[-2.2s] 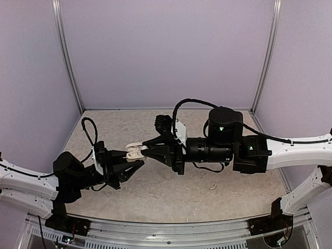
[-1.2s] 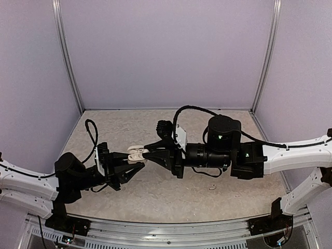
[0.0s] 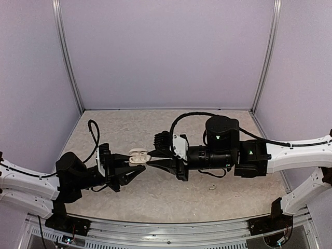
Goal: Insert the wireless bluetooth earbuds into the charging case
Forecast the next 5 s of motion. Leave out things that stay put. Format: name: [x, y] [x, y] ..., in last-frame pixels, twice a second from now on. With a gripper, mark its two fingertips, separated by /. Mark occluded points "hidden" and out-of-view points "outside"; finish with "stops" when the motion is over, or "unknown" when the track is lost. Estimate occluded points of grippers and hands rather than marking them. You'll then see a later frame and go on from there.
white charging case: [139, 157] [134, 151] [134, 154] [136, 156] [138, 157] [139, 158] [141, 159] [143, 160] [145, 161] [146, 162] [147, 162]
white earbud: [147, 158] [142, 151] [143, 156] [145, 158] [147, 159] [148, 159] [148, 161] [149, 162] [150, 164] [151, 165] [153, 166]
robot's left gripper: [142, 159]/[144, 166] [138, 153]/[139, 159] [139, 158]/[139, 165] [141, 159]/[142, 166] [143, 160]/[143, 167] [145, 161]/[145, 169] [146, 162]/[146, 169] [148, 164]/[148, 171] [149, 165]/[149, 173] stops
robot's right gripper: [148, 163]/[149, 155] [155, 166]/[157, 153] [158, 165]/[162, 138] [151, 167]/[155, 135] [151, 167]/[155, 135] [150, 164]/[156, 132] [149, 165]/[155, 134] [148, 166]/[153, 136] [146, 170]/[151, 139] [148, 171]/[149, 140] [150, 173]/[149, 140]

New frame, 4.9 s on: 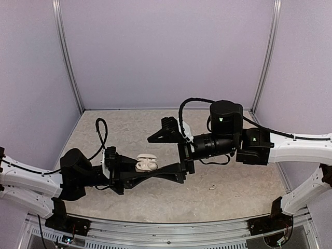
white charging case: [147, 163] [147, 160] [147, 157] [147, 155] [147, 154] [145, 154] [144, 155] stops
white earbud: [153, 166] [153, 163] [153, 159] [152, 157] [151, 157] [150, 157] [148, 157] [148, 156] stops
white earbud: [213, 187] [213, 187] [213, 187] [213, 187] [213, 187] [213, 187] [213, 187] [213, 188] [211, 188] [204, 187] [197, 187]
robot's left gripper: [151, 166]/[151, 173] [151, 163]/[152, 170] [150, 160]/[151, 166] [151, 158]/[152, 165] [151, 158]/[152, 164] [150, 158]/[152, 164] [147, 158]/[148, 164] [146, 158]/[147, 164] stops
robot's right gripper: [150, 173]/[149, 141] [153, 158]/[158, 128] [152, 168]/[158, 138] [151, 160]/[161, 132] [149, 158]/[160, 131] [154, 163]/[162, 132] [182, 144]/[195, 128] [208, 182]/[218, 178] [208, 193]/[220, 191] [199, 188]/[209, 185] [189, 188]/[195, 184]

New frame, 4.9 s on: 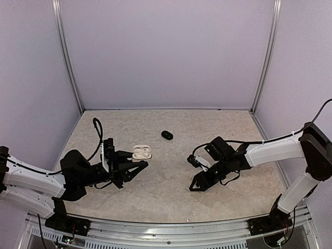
white charging case: [142, 153] [142, 154] [142, 155] [143, 155] [142, 155] [141, 154] [142, 155] [138, 147] [138, 143] [140, 141] [140, 138]
white earbud: [146, 155] [147, 156] [147, 157] [147, 157] [147, 157] [146, 156] [146, 157] [143, 149] [143, 145] [144, 142] hidden
white earbud: [197, 187] [198, 189] [200, 192] [198, 191] [196, 189] [196, 189] [196, 188] hidden hidden [142, 134] [139, 135]
robot's left gripper: [145, 156]/[146, 162] [146, 157]/[147, 163] [146, 158]/[147, 164] [146, 158]/[147, 164] [146, 158]/[147, 164] [145, 158]/[146, 164] [145, 158]/[146, 164] [142, 150]/[143, 156] [141, 146]/[142, 151] [144, 147]/[147, 153] [144, 139]/[147, 144]
robot's right gripper: [190, 189]/[197, 186] [190, 186]/[196, 179] [200, 192]/[205, 182] [199, 191]/[203, 181] [196, 188]/[199, 180] [196, 188]/[197, 183] [195, 185]/[196, 182] [185, 154]/[187, 152] [173, 120]/[174, 117] [151, 128]/[152, 125] [138, 134]/[139, 132]

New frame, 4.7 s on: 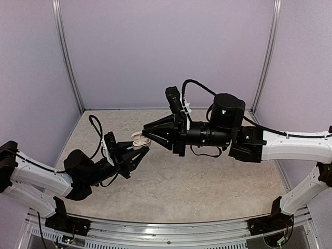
white charging case: [141, 140] [139, 136] [139, 134] [139, 133] [139, 133] [139, 133] [139, 133] [139, 134] [140, 135] [145, 137] [148, 139]
white earbud: [142, 134] [136, 135] [134, 135] [133, 135] [133, 135] hidden hidden hidden hidden hidden [144, 140]
robot's left gripper: [145, 142]/[147, 148] [143, 136]/[147, 141] [143, 135]/[146, 139] [142, 134]/[146, 138] [142, 134]/[146, 138] [142, 133]/[146, 138] [143, 135]/[147, 139] [143, 135]/[147, 139] [145, 136]/[149, 140] [149, 139]/[152, 144] [152, 142]/[155, 146]
robot's right gripper: [143, 133]/[144, 129] [137, 134]/[138, 132] [135, 132]/[137, 130] [134, 131]/[136, 128] [133, 131]/[135, 129] [132, 134]/[136, 131] [131, 136]/[136, 131] [131, 138]/[139, 130] [133, 134]/[141, 123] [145, 139]/[149, 129] [148, 146]/[151, 140]

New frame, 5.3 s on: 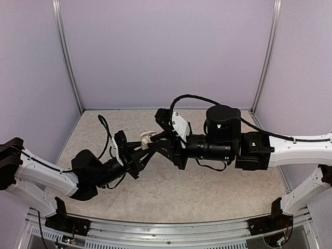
white charging case: [149, 140] [149, 141] [149, 141] [150, 141] [150, 141] [150, 141] [151, 145] [153, 153] [153, 155] [154, 158] [154, 152]
white earbud: hidden hidden hidden hidden hidden hidden [156, 146] [157, 155] [158, 157] hidden hidden
white earbud: [145, 141] [146, 142] [146, 142] [146, 142] [147, 143] [147, 143] [148, 148] [148, 155] [149, 157] hidden hidden
robot's left gripper: [153, 143]/[156, 147] [153, 143]/[156, 148] [153, 144]/[156, 149] [153, 144]/[157, 149] [154, 144]/[157, 149] [154, 144]/[157, 149] [154, 147]/[157, 153] [157, 156]/[158, 163] [157, 158]/[158, 164] [157, 157]/[158, 164] [157, 152]/[159, 158]
robot's right gripper: [149, 145]/[151, 140] [150, 141]/[153, 136] [148, 145]/[150, 139] [148, 143]/[151, 138] [152, 139]/[155, 134] [150, 141]/[154, 135] [159, 138]/[166, 120] [160, 160]/[161, 138] [157, 169]/[155, 150] [158, 171]/[156, 154] [155, 149]/[162, 132]

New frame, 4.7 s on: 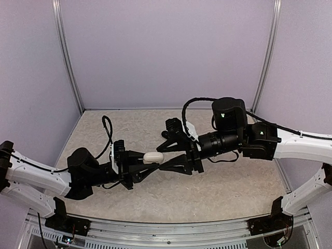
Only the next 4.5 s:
white charging case: [154, 158] [154, 150] [155, 146] [157, 145] [168, 135] [178, 132] [183, 138] stops
robot's left gripper: [157, 157]/[158, 164] [154, 146]/[157, 151] [157, 145]/[161, 150] [157, 145]/[161, 150] [153, 139]/[164, 151] [137, 133]/[155, 151] [125, 133]/[141, 144] [121, 133]/[137, 143] [117, 132]/[133, 141] [123, 124]/[141, 127]
robot's right gripper: [159, 168]/[158, 151] [152, 143]/[164, 128] [147, 146]/[160, 138] [147, 147]/[158, 140] [157, 138]/[168, 133] [181, 125]/[190, 121] [182, 147]/[190, 142] [183, 144]/[190, 139] [178, 141]/[188, 135] [182, 121]/[196, 113]

